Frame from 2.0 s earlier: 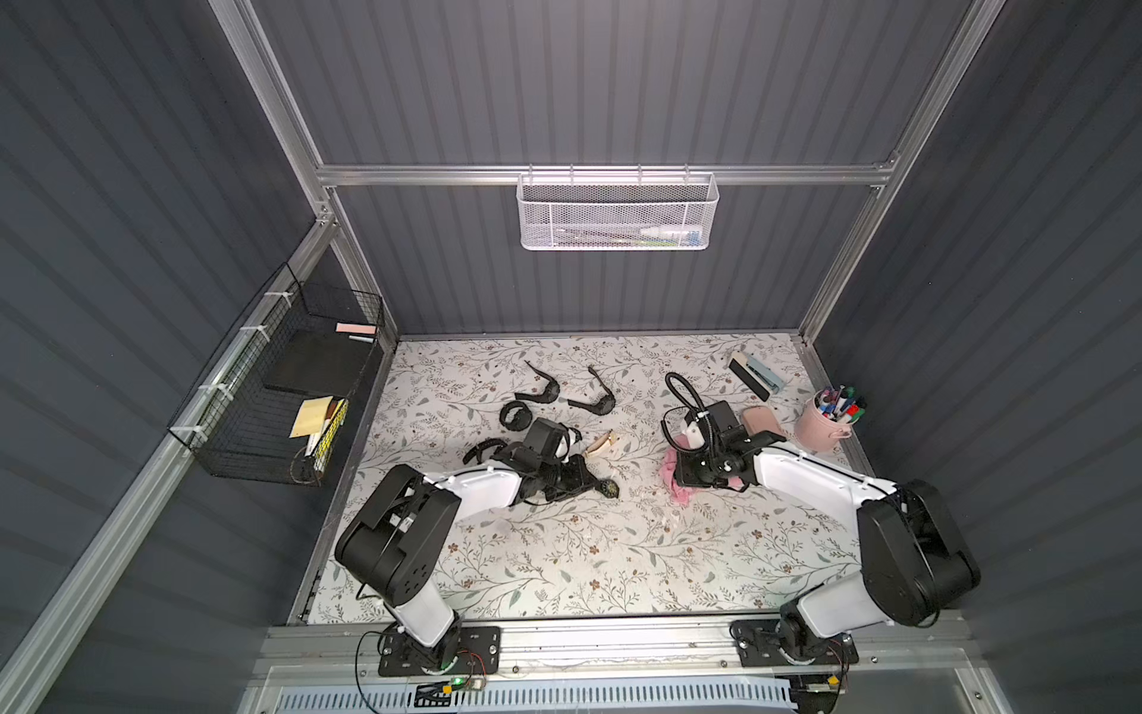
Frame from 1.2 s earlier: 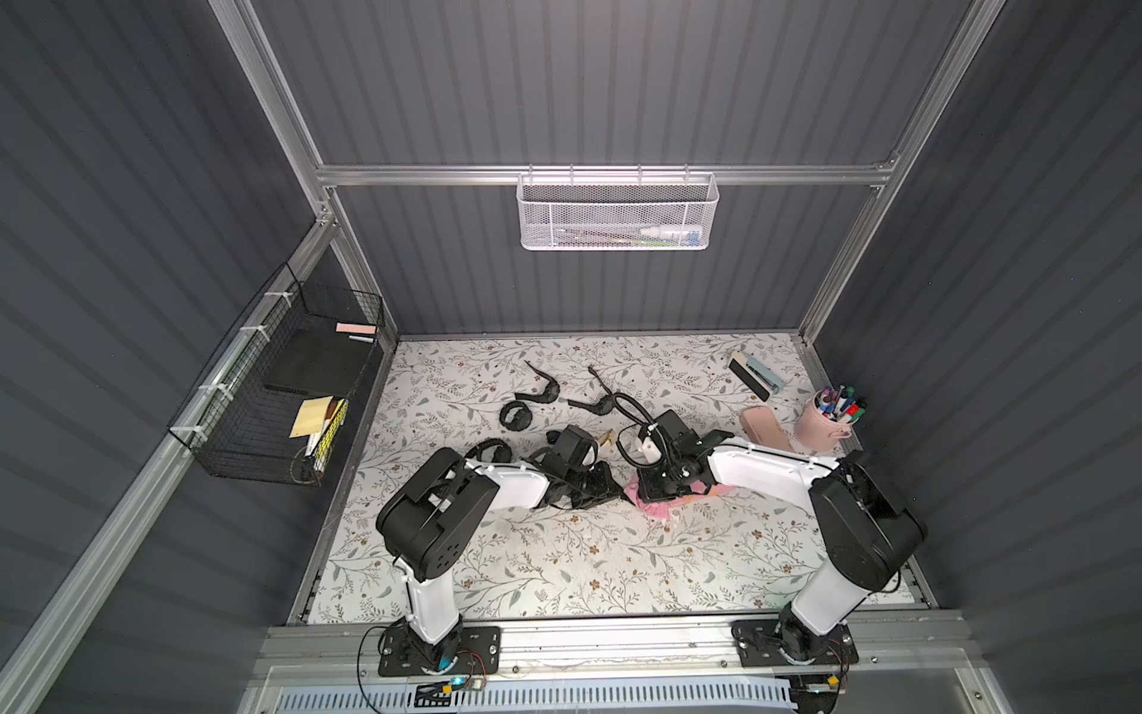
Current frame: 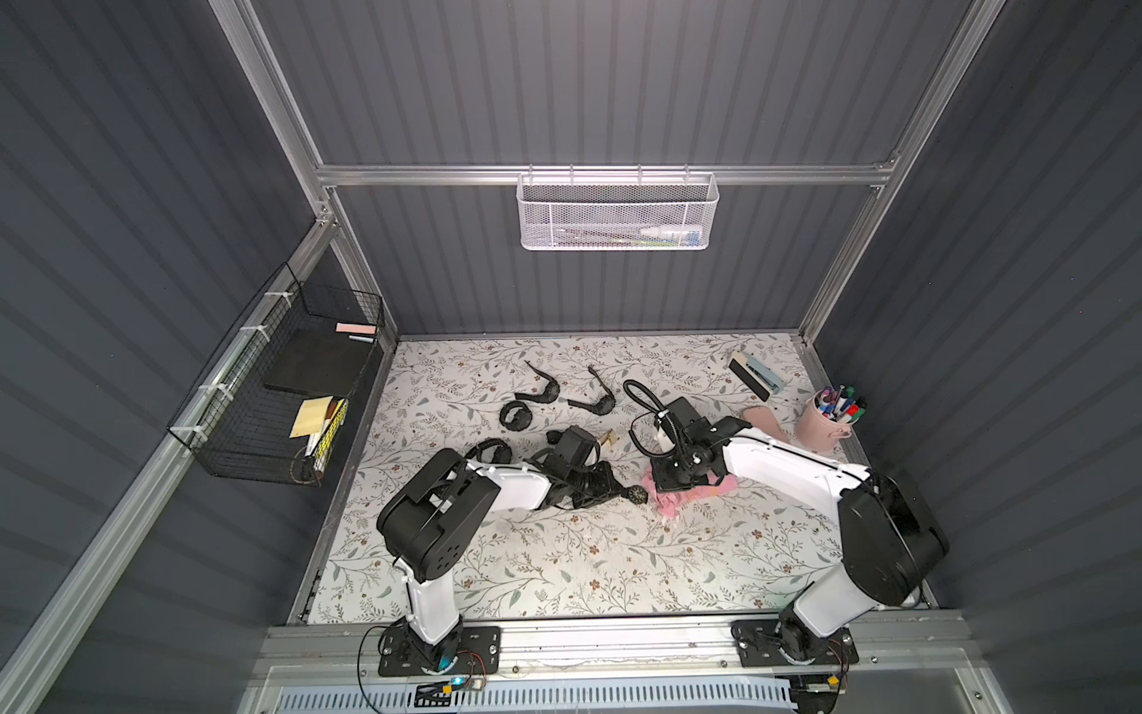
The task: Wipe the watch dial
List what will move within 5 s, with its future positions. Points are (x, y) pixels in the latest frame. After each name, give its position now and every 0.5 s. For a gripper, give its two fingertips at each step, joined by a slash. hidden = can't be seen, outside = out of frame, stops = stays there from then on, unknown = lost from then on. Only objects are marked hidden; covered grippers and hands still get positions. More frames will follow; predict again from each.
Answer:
robot's right gripper: (658, 485)/(659, 485) (635, 504)/(637, 503) (638, 501)/(640, 501) (669, 493)/(671, 493) (634, 494)/(635, 494) (634, 496)/(636, 496) (645, 491)/(646, 491) (664, 490)/(666, 490) (640, 501)/(641, 501) (659, 494)/(660, 494) (649, 489)/(650, 489)

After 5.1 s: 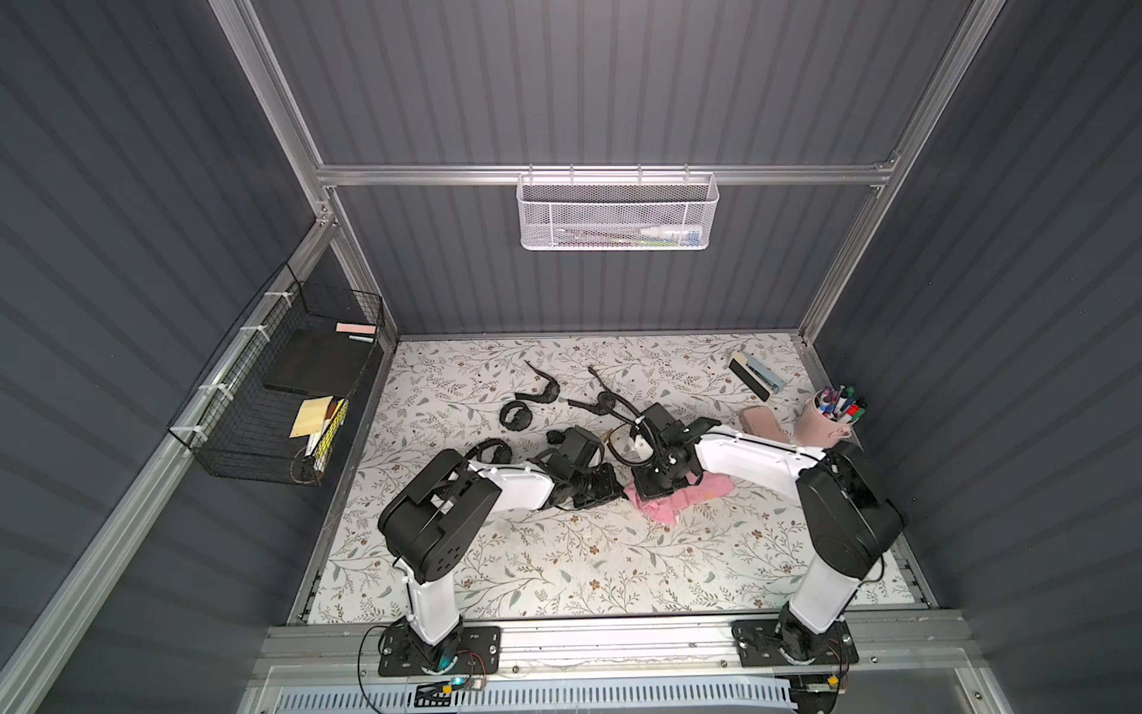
black wristwatch: (630, 493) (630, 493) (630, 493) (630, 493) (630, 493) (628, 492) (613, 489) (594, 486) (566, 481) stops
pink cloth: (678, 496) (680, 495) (678, 496) (678, 495) (676, 494) (676, 492) (687, 486) stops
robot's left gripper: (622, 491)/(625, 490) (622, 491)/(625, 490) (622, 492)/(625, 490) (622, 492)/(625, 490) (622, 492)/(625, 491) (622, 492)/(625, 491) (618, 494)/(621, 493) (573, 480)/(578, 478) (548, 486)/(561, 482) (535, 471)/(561, 463) (576, 440)/(600, 433)
robot's right gripper: (641, 495)/(642, 494) (648, 496)/(650, 496) (642, 501)/(643, 501) (637, 495)/(638, 494) (657, 488)/(658, 488) (638, 492)/(640, 492) (659, 498)/(660, 498) (684, 475)/(685, 475) (681, 475)/(683, 475) (678, 473)/(697, 471) (683, 463)/(706, 461)

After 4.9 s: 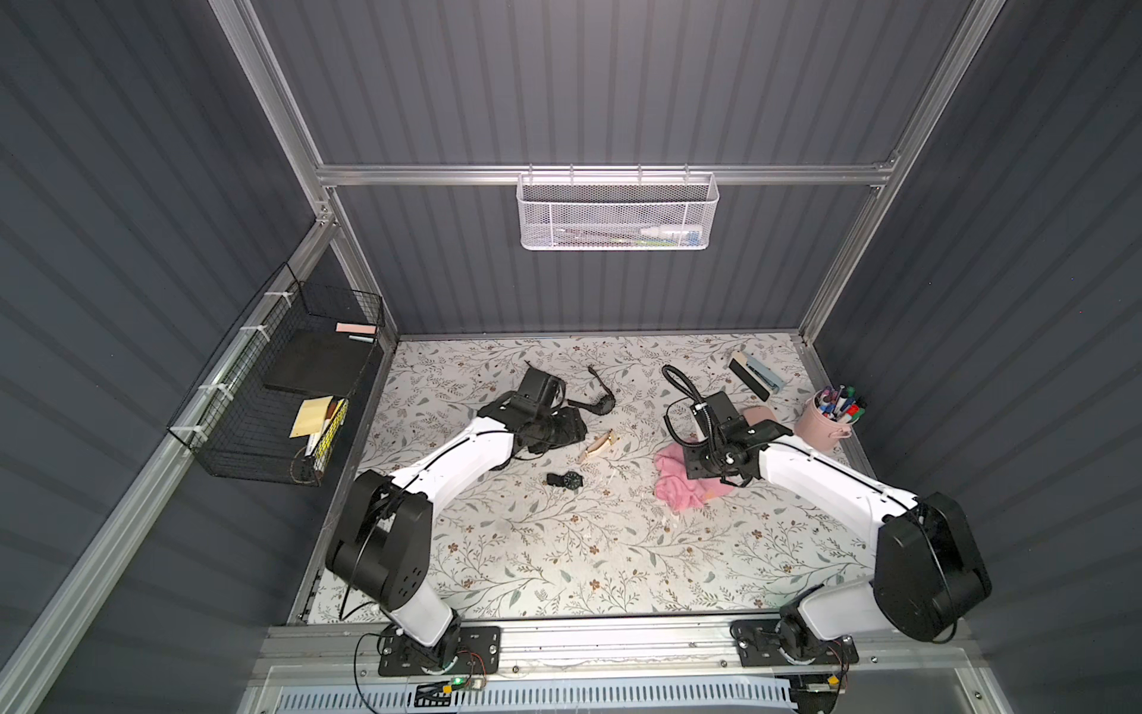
pink cloth: (689, 480) (689, 480) (689, 480) (689, 480) (689, 480) (689, 480) (689, 486) (686, 484) (668, 476) (659, 469) (660, 470)
beige wristwatch: (600, 443) (600, 443) (600, 443) hidden hidden (612, 453) (612, 460) (615, 465) stops
robot's left gripper: (561, 439)/(587, 430) (583, 447)/(603, 445) (589, 436)/(607, 440) (591, 439)/(607, 446) (600, 446)/(608, 450) (612, 453)/(613, 454) (616, 460)/(617, 460) (619, 464)/(621, 464) stops
robot's right gripper: (685, 465)/(708, 463) (681, 458)/(704, 456) (679, 460)/(701, 458) (677, 459)/(700, 457) (678, 460)/(701, 459) (678, 462)/(700, 460) (660, 471)/(680, 468) (668, 475)/(670, 475) (641, 457)/(642, 457) (624, 454)/(625, 454) (629, 458)/(630, 458)

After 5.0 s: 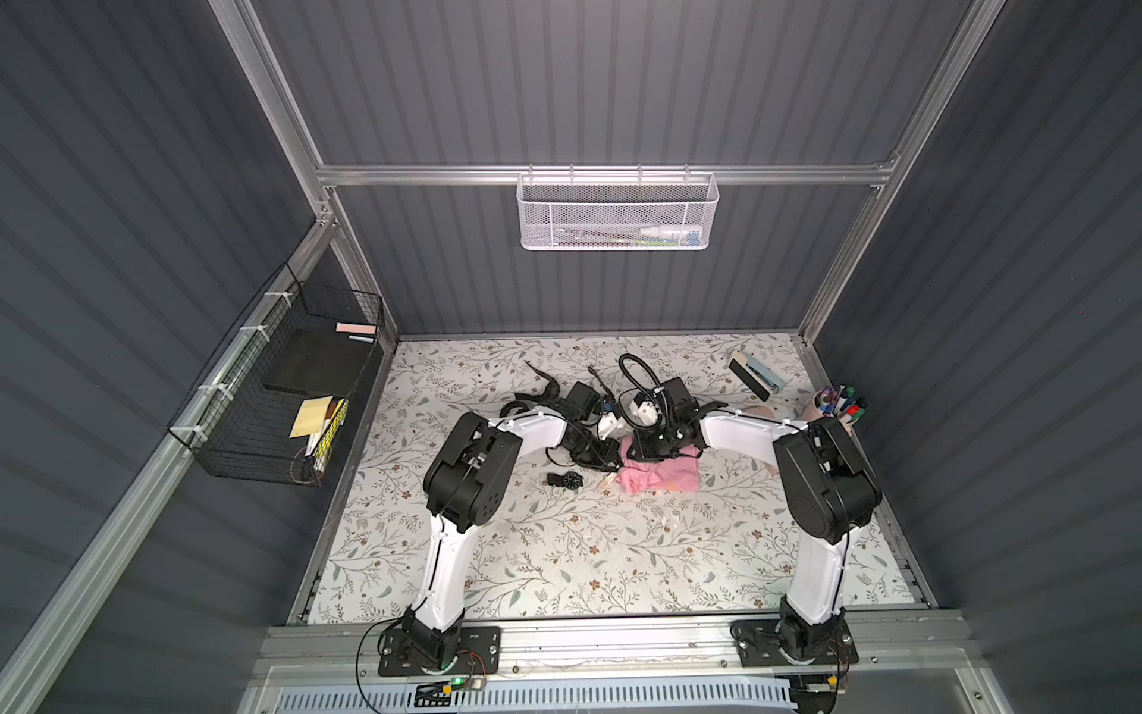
robot's right gripper: (628, 457)/(629, 457) (638, 460)/(639, 460) (660, 455)/(661, 454) (630, 470)/(632, 470) (633, 458)/(634, 458) (629, 457)/(630, 457) (631, 446)/(632, 446) (630, 459)/(631, 459) (630, 452)/(631, 452) (631, 462)/(632, 462) (639, 450)/(640, 450)

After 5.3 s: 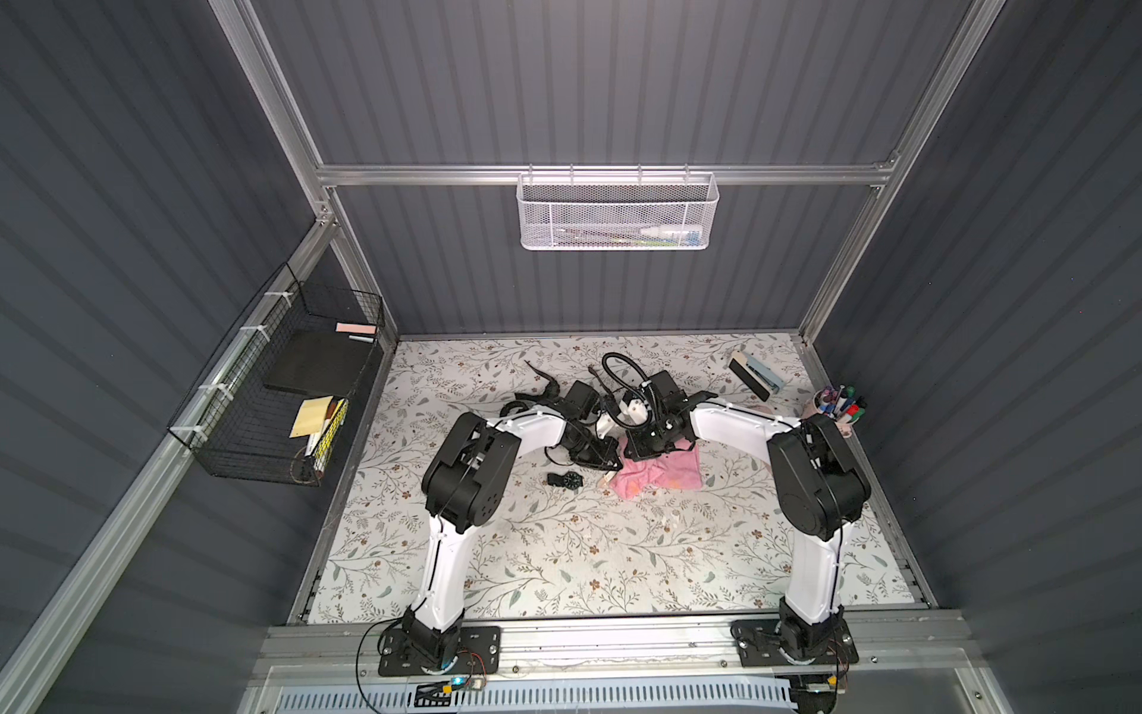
robot's right gripper: (624, 456)/(625, 456) (635, 466)/(636, 466) (636, 450)/(637, 449) (626, 447)/(627, 446) (636, 462)/(637, 462) (653, 465)/(654, 465) (628, 451)/(629, 451) (633, 461)/(634, 461) (647, 453)/(649, 453) (653, 460)/(654, 460) (636, 458)/(637, 458)

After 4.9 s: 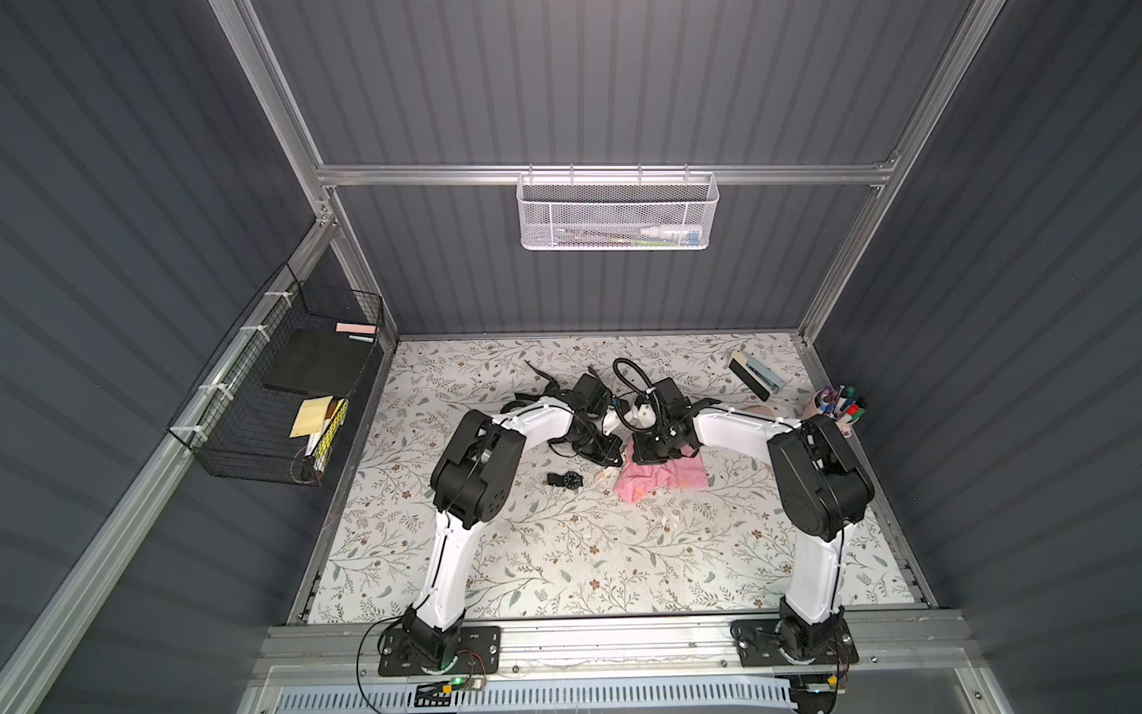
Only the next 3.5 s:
pink cloth: (662, 473) (674, 476) (685, 479) (693, 482) (702, 486) stops
robot's left gripper: (620, 462)/(621, 463) (619, 459)/(621, 460) (615, 450)/(626, 454) (605, 442)/(620, 447) (594, 402)/(615, 410) (481, 390)/(526, 393) (446, 418)/(488, 412) (450, 416)/(493, 413)
robot's right gripper: (634, 459)/(635, 459) (655, 449)/(656, 449) (697, 461)/(698, 461) (716, 461)/(718, 461) (703, 474)/(738, 476) (719, 429)/(765, 430) (748, 436)/(793, 445) (737, 420)/(780, 425)

